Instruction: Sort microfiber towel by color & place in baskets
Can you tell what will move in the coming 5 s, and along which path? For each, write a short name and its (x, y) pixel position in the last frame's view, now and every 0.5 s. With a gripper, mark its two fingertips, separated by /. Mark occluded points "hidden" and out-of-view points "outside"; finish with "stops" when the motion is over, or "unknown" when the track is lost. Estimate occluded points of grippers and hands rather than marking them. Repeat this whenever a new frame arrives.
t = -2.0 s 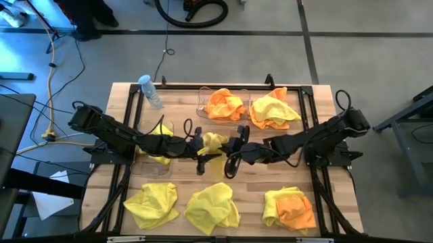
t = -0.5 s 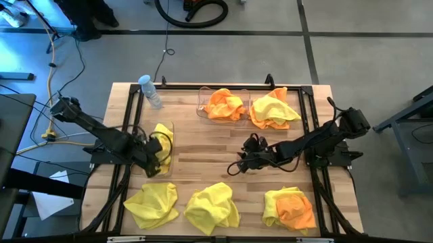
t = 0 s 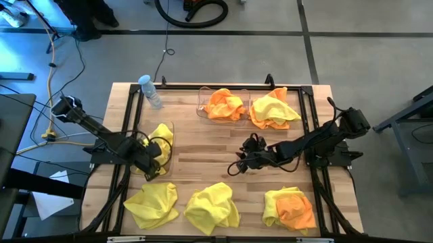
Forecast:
robot's left gripper: (152, 162)/(154, 165) (149, 160)/(152, 165) (150, 155)/(154, 161) (150, 160)/(153, 166) (150, 150)/(153, 156) (160, 158)/(162, 164) (159, 155)/(162, 161) (156, 150)/(159, 156) (160, 135)/(161, 141) (162, 134)/(164, 141) (164, 134)/(166, 141)
robot's right gripper: (236, 153)/(239, 149) (236, 153)/(239, 149) (236, 153)/(239, 149) (236, 153)/(239, 149) (236, 153)/(239, 149) (236, 153)/(239, 149) (236, 153)/(239, 149) (236, 153)/(239, 149) (238, 147)/(242, 144) (249, 130)/(253, 127) (268, 107)/(276, 103)

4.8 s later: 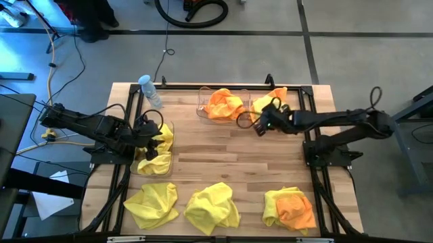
yellow towel: (274, 110) (274, 110) (275, 111) (279, 109) (259, 116) (235, 126) (214, 134) (203, 133) (197, 127) (183, 124) (164, 134)
clear plastic basket: (223, 105) (223, 105) (223, 105) (223, 105) (223, 105) (223, 105) (219, 109) (215, 111) (214, 113) stops
orange towel: (225, 105) (225, 105) (225, 105) (225, 105) (225, 105) (225, 105) (221, 109) (218, 113) (217, 115) stops
robot's left gripper: (162, 134)/(164, 141) (164, 134)/(166, 141) (164, 134)/(166, 141) (166, 130)/(169, 137) (174, 129)/(177, 138) (195, 123)/(199, 134) (205, 127)/(207, 138) (209, 130)/(211, 139) (203, 125)/(203, 126) (188, 118)/(188, 119) (158, 127)/(159, 128)
robot's right gripper: (261, 118)/(266, 114) (273, 107)/(282, 104) (279, 113)/(284, 111) (287, 105)/(287, 105) (279, 103)/(279, 103) (238, 123)/(238, 123) (207, 137)/(207, 137) (204, 137)/(204, 137) (221, 129)/(224, 125) (230, 133)/(233, 129) (230, 132)/(233, 128)

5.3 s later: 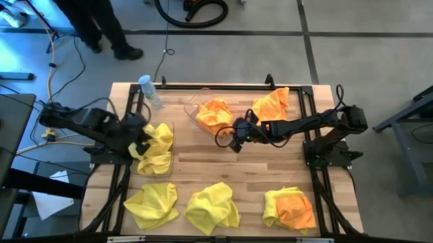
clear plastic basket: (212, 113) (212, 113) (214, 109) (218, 102) stops
orange towel: (215, 116) (215, 116) (217, 111) (220, 102) (221, 97) stops
robot's left gripper: (152, 136)/(152, 136) (155, 145)/(155, 145) (155, 145)/(155, 146) (157, 145)/(157, 146) (157, 147)/(158, 148) (159, 147)/(162, 153) (155, 141)/(158, 147) (154, 140)/(157, 146) (153, 139)/(157, 145) (156, 141)/(161, 147) (154, 143)/(161, 152)
robot's right gripper: (230, 132)/(233, 127) (214, 136)/(216, 133) (217, 141)/(217, 141) (233, 116)/(233, 116) (235, 120)/(235, 120) (234, 129)/(234, 129) (237, 141)/(237, 141) (243, 137)/(243, 137) (249, 136)/(249, 136) (249, 141)/(249, 141) (249, 141)/(249, 141)

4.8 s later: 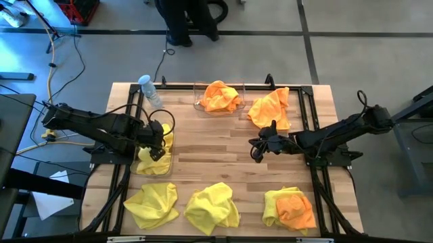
robot's left gripper: (155, 139)/(161, 148) (156, 144)/(163, 153) (158, 148)/(164, 159) (152, 145)/(159, 154) (154, 142)/(162, 151) (157, 141)/(165, 151) (158, 152)/(167, 162) (153, 180)/(162, 190) (153, 200)/(163, 210) (156, 201)/(164, 210) (158, 203)/(160, 205)

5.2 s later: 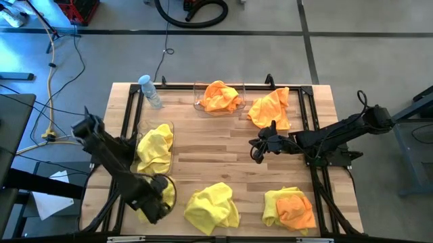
yellow towel: (154, 198) (158, 156) (154, 144) (153, 147) (151, 149) (150, 149) (151, 149) (152, 147) stops
robot's left gripper: (156, 198)/(156, 198) (159, 154)/(159, 154) (151, 142)/(151, 142) (154, 153)/(155, 153) (155, 151)/(160, 154) (144, 139)/(151, 142) (150, 151)/(156, 153) (152, 150)/(158, 152) (151, 142)/(157, 145) (141, 146)/(146, 151) (139, 148)/(142, 154)

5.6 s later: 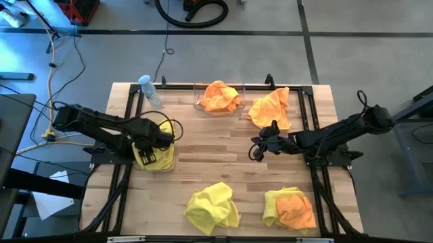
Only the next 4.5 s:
robot's left gripper: (141, 145)/(143, 151) (147, 143)/(148, 148) (152, 146)/(154, 151) (154, 149)/(159, 152) (152, 144)/(156, 148) (163, 136)/(168, 138) (158, 142)/(163, 144) (158, 144)/(163, 148) (161, 138)/(166, 142) (174, 139)/(178, 144)

